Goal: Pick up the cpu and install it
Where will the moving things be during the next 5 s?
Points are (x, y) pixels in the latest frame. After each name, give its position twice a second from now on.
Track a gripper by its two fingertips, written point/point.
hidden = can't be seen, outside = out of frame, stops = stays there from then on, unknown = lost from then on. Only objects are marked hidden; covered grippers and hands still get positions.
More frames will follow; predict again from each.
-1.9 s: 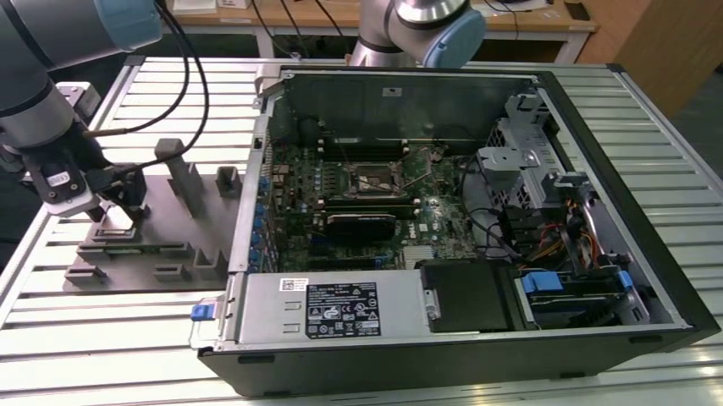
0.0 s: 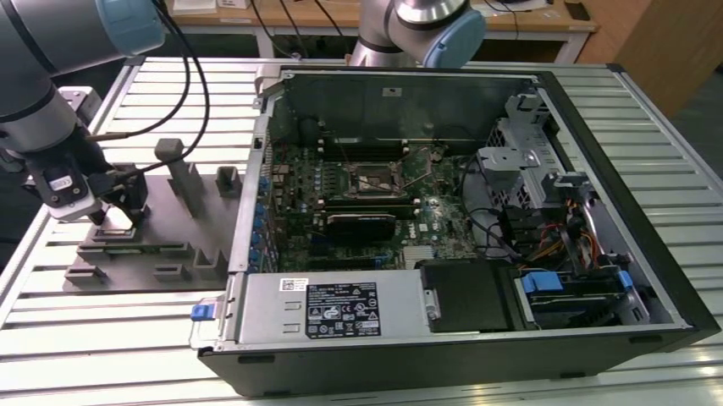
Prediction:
silver square CPU: (119, 220) (119, 220) (119, 220) (119, 220) (119, 220) (118, 219) (116, 216) (111, 211) (108, 206) (104, 202) (99, 197)
gripper: (139, 219)/(105, 219) (139, 219)/(106, 220) (140, 220)/(106, 220) (140, 220)/(106, 220) (138, 220)/(108, 220) (138, 219)/(107, 219) (136, 216)/(105, 217) (133, 213)/(102, 213) (130, 209)/(99, 209) (127, 205)/(95, 205) (124, 201)/(91, 201)

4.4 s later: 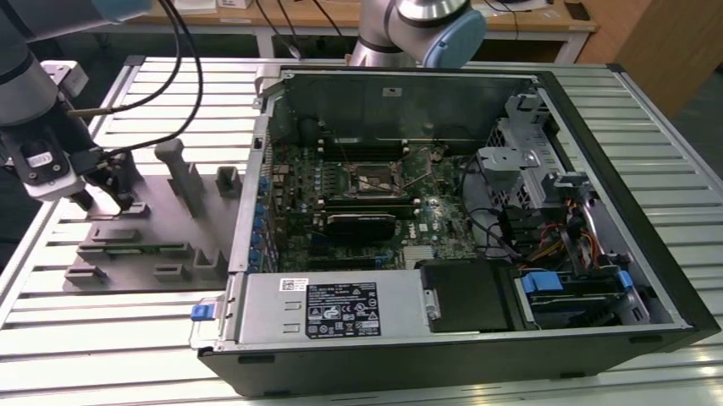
silver square CPU: (105, 203) (100, 198) (95, 193) (90, 188) (85, 182) (80, 176) (74, 169) (69, 163) (63, 156) (57, 149) (51, 142)
gripper: (128, 206)/(96, 206) (125, 202)/(92, 202) (121, 196)/(88, 197) (117, 190)/(83, 191) (112, 184)/(78, 185) (108, 178)/(72, 178) (102, 171)/(66, 171) (97, 163)/(60, 164) (93, 156)/(55, 156) (88, 149)/(49, 149) (83, 142)/(43, 142)

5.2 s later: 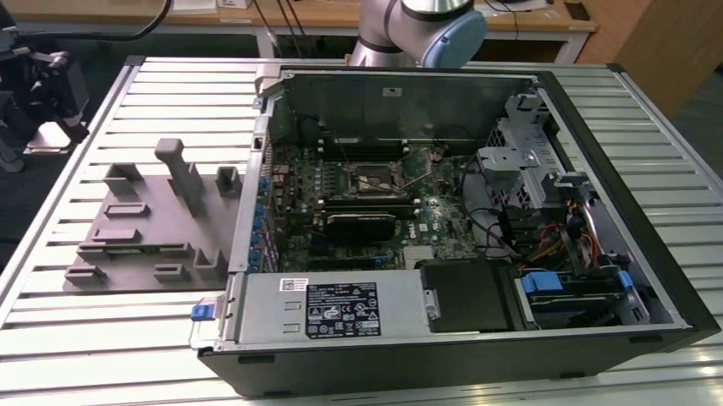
silver square CPU: (49, 139) (41, 129) (34, 120) (28, 113) (23, 106) (20, 100) (18, 98) (17, 96) (19, 95) (25, 95) (31, 95)
gripper: (81, 139)/(41, 139) (73, 127)/(32, 128) (68, 120)/(26, 120) (63, 113)/(21, 113) (59, 106)/(16, 106) (55, 100)/(11, 100) (52, 95)/(8, 96) (52, 95)/(7, 96) (54, 95)/(10, 96) (59, 95)/(15, 96) (65, 95)/(21, 96)

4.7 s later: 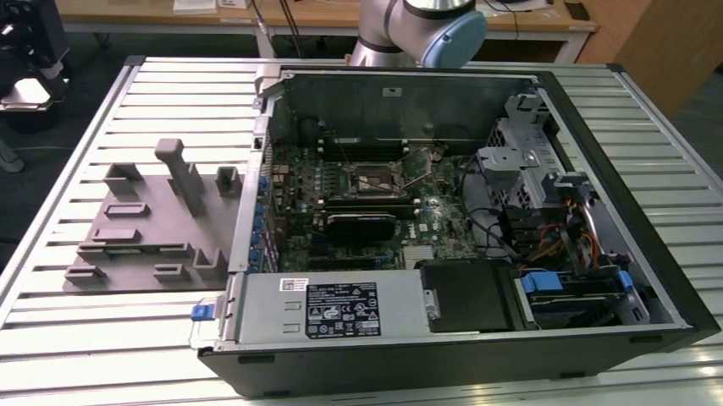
silver square CPU: (27, 95) (34, 95) (42, 95) (49, 95) (54, 95) (60, 95) (66, 95) (74, 95) (82, 95) (90, 95) (99, 94)
gripper: (62, 95)/(18, 96) (68, 95)/(24, 96) (75, 95)/(31, 96) (82, 95)/(38, 96) (87, 95)/(43, 96) (93, 95)/(49, 96) (99, 95)/(55, 96) (106, 95)/(62, 96) (113, 95)/(70, 96) (120, 95)/(77, 96) (128, 96)/(85, 96)

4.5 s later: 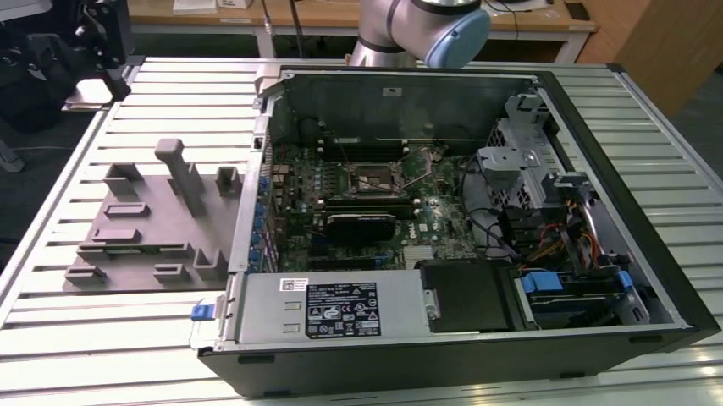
silver square CPU: (90, 95) (99, 94) (108, 94) (116, 94) (125, 94) (134, 94) (142, 94) (153, 94) (162, 94) (171, 94) (183, 94)
gripper: (120, 95)/(77, 96) (128, 96)/(85, 96) (137, 96)/(94, 96) (146, 96)/(103, 96) (154, 96)/(111, 96) (162, 96)/(119, 96) (170, 96)/(127, 96) (179, 96)/(136, 96) (189, 96)/(146, 96) (198, 96)/(156, 96) (209, 96)/(166, 96)

